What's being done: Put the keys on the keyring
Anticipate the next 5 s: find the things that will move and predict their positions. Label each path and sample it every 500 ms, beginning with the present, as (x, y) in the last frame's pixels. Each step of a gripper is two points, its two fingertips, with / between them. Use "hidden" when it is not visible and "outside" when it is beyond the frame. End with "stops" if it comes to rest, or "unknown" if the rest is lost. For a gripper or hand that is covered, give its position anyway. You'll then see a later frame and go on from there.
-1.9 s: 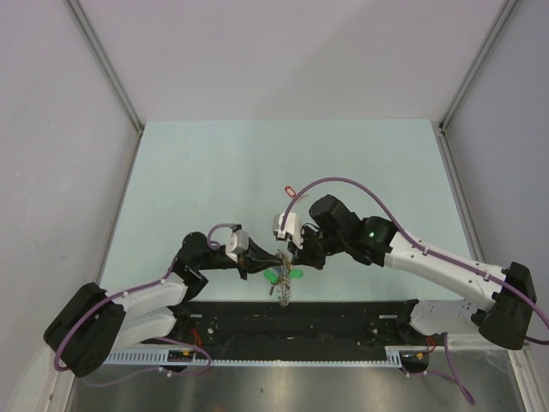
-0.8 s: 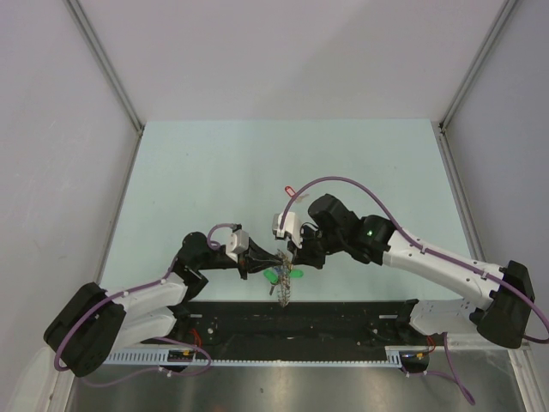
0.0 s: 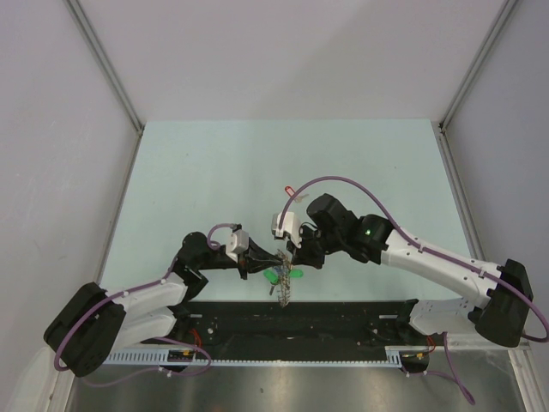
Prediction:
robot's left gripper: (283, 261)/(283, 261) (283, 262)/(283, 262) (283, 262)/(283, 262) (284, 260)/(284, 260) (284, 256)/(284, 256) (279, 247)/(279, 247) stops
robot's right gripper: (292, 262)/(292, 262) (292, 262)/(292, 262) (291, 263)/(291, 263) (285, 260)/(285, 260) (285, 254)/(285, 254) (311, 244)/(311, 244) (330, 236)/(330, 236) (316, 227)/(324, 223) (291, 253)/(294, 241) (284, 251)/(285, 242) (281, 249)/(281, 243)

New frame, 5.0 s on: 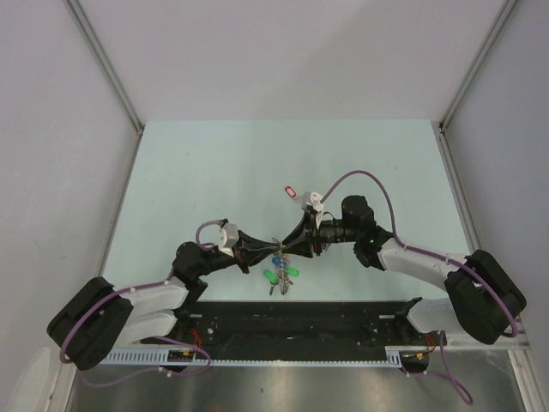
keyring with colored tagged keys: (281, 268) (281, 265) (290, 248) (296, 231) (288, 228) (291, 229) (288, 231) (285, 236) stops
robot's left gripper: (279, 246)/(279, 246) (279, 245)/(279, 245) (274, 210)/(284, 227) (268, 192)/(280, 217) (275, 205)/(280, 221) (280, 207)/(282, 215) (282, 209)/(283, 214) (284, 213)/(284, 214) (284, 214)/(284, 214) (287, 219)/(287, 219) (289, 224)/(289, 224)
robot's right gripper: (281, 249)/(282, 243) (280, 247)/(280, 247) (297, 223)/(297, 223) (300, 206)/(300, 206) (290, 209)/(290, 209) (289, 212)/(289, 212) (288, 213)/(288, 213) (287, 214)/(287, 214) (288, 213)/(289, 204) (328, 197)/(342, 183) (335, 228)/(350, 223)

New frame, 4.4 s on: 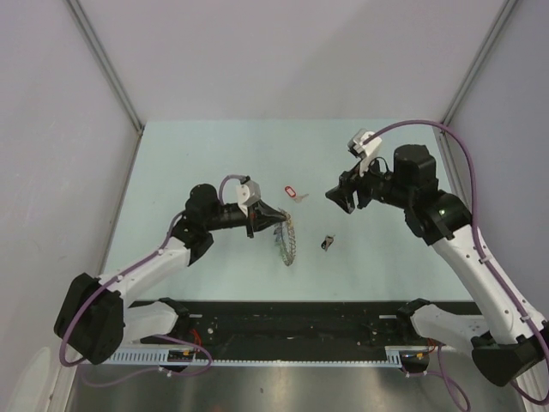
robot's right gripper: (326, 193)/(340, 179) (335, 225)/(351, 220) (333, 235)/(346, 234) (326, 231)/(337, 229) (321, 242)/(330, 240) (325, 242)/(332, 240) (327, 236)/(330, 233) (325, 237)/(326, 235) (326, 233)/(326, 233) (315, 230)/(315, 230) (321, 242)/(321, 242)

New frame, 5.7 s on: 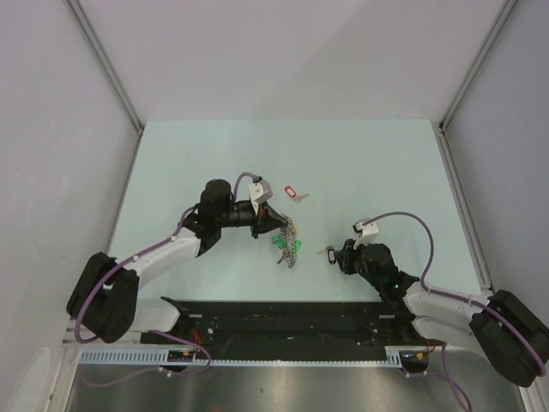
key with black tag: (329, 255) (329, 254) (329, 254) (329, 252) (329, 245) (331, 244) (329, 248) (329, 252) (330, 252) (334, 250) (328, 241)
robot's right gripper: (335, 252)/(339, 251) (334, 232)/(346, 232) (330, 243)/(339, 243) (327, 244)/(332, 244) (327, 233)/(327, 233) (322, 236)/(322, 236) (327, 257)/(331, 255) (325, 250)/(332, 248) (324, 254)/(328, 252) (325, 248)/(325, 248) (326, 238)/(326, 238)

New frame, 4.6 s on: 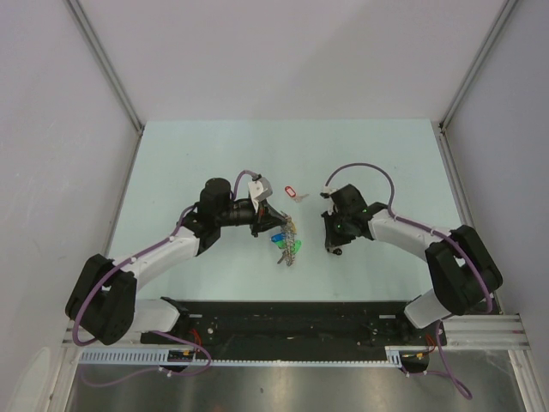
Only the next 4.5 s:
key with black tag: (335, 250) (326, 238) (340, 213) (339, 245) (339, 252) (338, 251) (333, 247) (337, 245) (337, 246) (338, 254)
robot's right gripper: (327, 244)/(327, 244) (326, 230)/(326, 230) (344, 208)/(344, 208) (337, 252)/(337, 252) (332, 249)/(340, 251) (333, 254)/(345, 256) (311, 241)/(325, 243) (322, 224)/(336, 225) (323, 234)/(338, 235) (327, 250)/(342, 251)

